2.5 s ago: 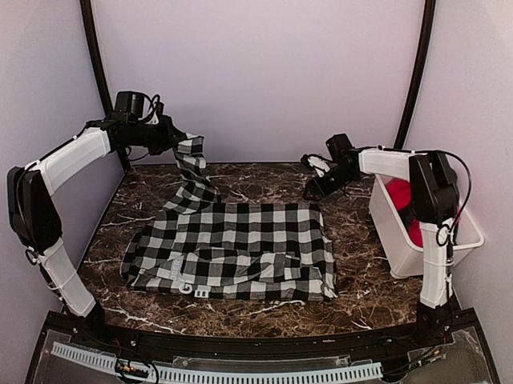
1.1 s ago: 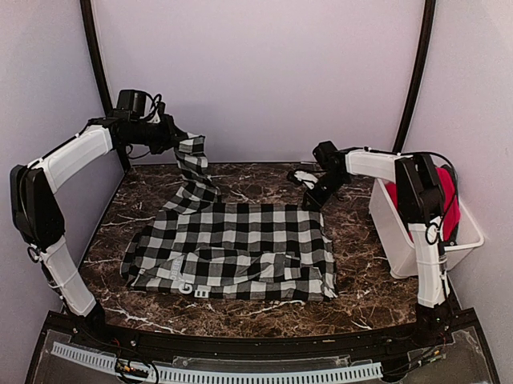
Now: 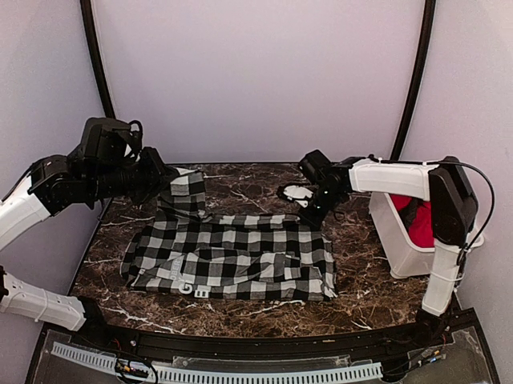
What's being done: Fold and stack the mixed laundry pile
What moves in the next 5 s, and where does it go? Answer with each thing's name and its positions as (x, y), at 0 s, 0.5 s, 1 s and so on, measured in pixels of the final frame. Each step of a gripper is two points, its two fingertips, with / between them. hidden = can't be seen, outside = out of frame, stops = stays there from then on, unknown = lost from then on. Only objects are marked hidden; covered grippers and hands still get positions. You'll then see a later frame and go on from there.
black and white checked shirt: (227, 250) (227, 253) (225, 253) (225, 254) (226, 256) (227, 258) (228, 260) (230, 261) stops
left gripper: (179, 172)/(178, 176) (180, 183)/(180, 187) (168, 178)/(167, 182) (165, 178)/(164, 182) (159, 176)/(158, 180) (160, 179)/(159, 183) (176, 187)/(175, 191) (192, 196)/(191, 200) (205, 202)/(203, 206) (210, 201)/(208, 205) (204, 196)/(202, 201)
right gripper: (308, 225)/(313, 228) (313, 233)/(319, 235) (315, 236)/(321, 238) (317, 245)/(322, 248) (319, 252)/(324, 254) (312, 251)/(320, 255) (287, 247)/(300, 255) (261, 242)/(280, 254) (227, 242)/(247, 253) (191, 224)/(198, 232) (197, 219)/(203, 226)

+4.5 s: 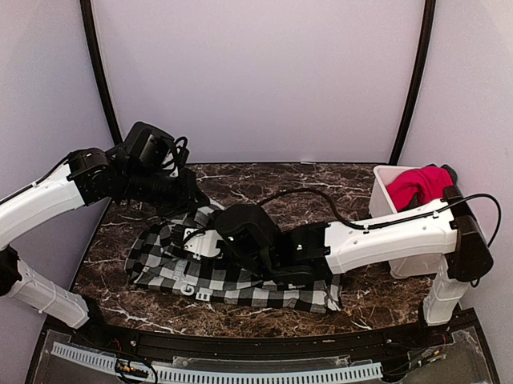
left gripper: (210, 201)/(208, 205) (204, 196)/(202, 201) (184, 184)/(179, 190) (163, 174)/(157, 182) (143, 177)/(137, 184) (136, 178)/(130, 184) (138, 179)/(131, 184) (142, 181)/(135, 185) (161, 187)/(153, 190) (190, 214)/(176, 219) (211, 227)/(201, 231)
right gripper: (191, 224)/(197, 232) (197, 219)/(203, 226) (204, 224)/(209, 230) (203, 228)/(207, 232) (165, 223)/(169, 228) (172, 214)/(176, 218) (232, 212)/(236, 216) (269, 240)/(272, 244) (284, 254)/(288, 258) (289, 243)/(297, 254) (281, 239)/(292, 250)

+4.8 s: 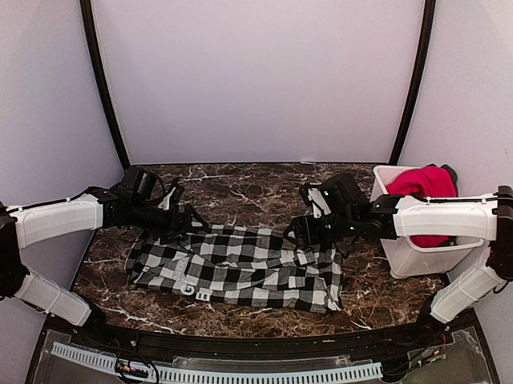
black and white checked shirt: (235, 266) (238, 263) (242, 261) (236, 258) (235, 259) (231, 257) (228, 250) (228, 246) (230, 234) stops
left gripper: (208, 226)/(196, 231) (216, 227)/(208, 232) (224, 227)/(219, 233) (222, 201)/(216, 208) (206, 201)/(200, 206) (216, 196)/(211, 202) (215, 196)/(211, 203) (207, 236)/(203, 241) (220, 229)/(217, 233) (198, 243)/(194, 251) (189, 264)/(184, 272)
right gripper: (284, 234)/(295, 246) (277, 247)/(288, 257) (271, 260)/(280, 269) (253, 269)/(263, 274) (253, 261)/(263, 266) (248, 264)/(259, 271) (252, 237)/(260, 243) (259, 250)/(265, 254) (255, 242)/(262, 246) (270, 257)/(276, 262) (273, 267)/(278, 272)

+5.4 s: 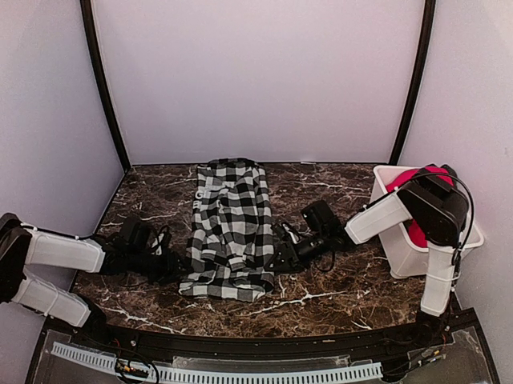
black and white checked shirt: (230, 234) (231, 236) (232, 243) (233, 232) (235, 210) (236, 210) (235, 204) stops
left gripper: (193, 270)/(188, 276) (194, 278)/(190, 281) (191, 280)/(190, 284) (204, 254)/(202, 258) (205, 211)/(204, 216) (207, 210)/(205, 214) (206, 199)/(202, 206) (199, 180)/(194, 187) (201, 173)/(199, 179) (221, 200)/(218, 206) (217, 188)/(213, 195)
right gripper: (266, 266)/(271, 271) (265, 274)/(269, 278) (267, 282)/(270, 286) (261, 255)/(265, 259) (262, 203)/(265, 207) (267, 209)/(270, 213) (265, 199)/(269, 205) (271, 183)/(276, 190) (271, 177)/(277, 184) (256, 201)/(260, 206) (257, 188)/(262, 194)

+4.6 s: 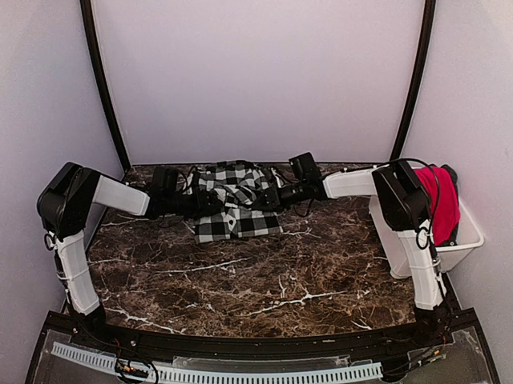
black and white checked shirt: (235, 203) (235, 203) (235, 203) (235, 203) (237, 235) (233, 240) stops
left gripper: (224, 204)/(221, 210) (216, 186)/(211, 192) (216, 180)/(211, 186) (231, 205)/(228, 210) (232, 243)/(227, 249) (231, 218)/(226, 226) (241, 212)/(236, 220) (259, 225)/(255, 231) (264, 227)/(261, 232) (260, 215)/(255, 221) (251, 199)/(245, 211)
right gripper: (253, 204)/(258, 210) (258, 186)/(263, 191) (254, 179)/(261, 185) (245, 205)/(251, 210) (261, 244)/(267, 250) (269, 253)/(274, 259) (272, 261)/(278, 267) (273, 270)/(279, 275) (273, 274)/(279, 280) stops

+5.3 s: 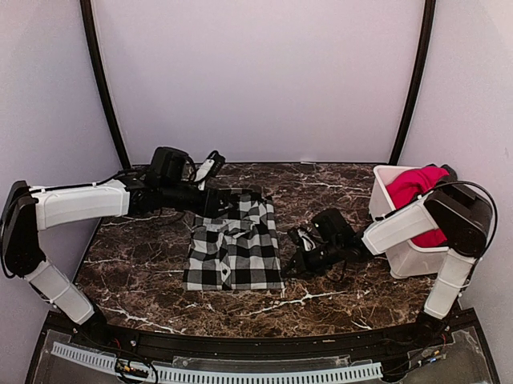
black and white checked shirt: (233, 242) (233, 242) (233, 242) (233, 242) (236, 242) (240, 243) (248, 252) (249, 253) (255, 256) stops
left gripper: (232, 203)/(227, 212) (250, 252)/(245, 256) (248, 223)/(244, 227) (232, 214)/(228, 221) (234, 237)/(230, 244) (241, 264)/(237, 270) (243, 249)/(238, 255) (240, 239)/(235, 246) (245, 251)/(238, 261) (246, 314)/(240, 320) (259, 318)/(252, 324)
right gripper: (281, 273)/(286, 277) (280, 274)/(285, 279) (280, 274)/(285, 279) (259, 243)/(266, 251) (251, 251)/(259, 259) (247, 269)/(256, 277) (248, 258)/(256, 265) (249, 243)/(256, 249) (258, 250)/(266, 255) (250, 231)/(258, 236) (246, 246)/(253, 250)

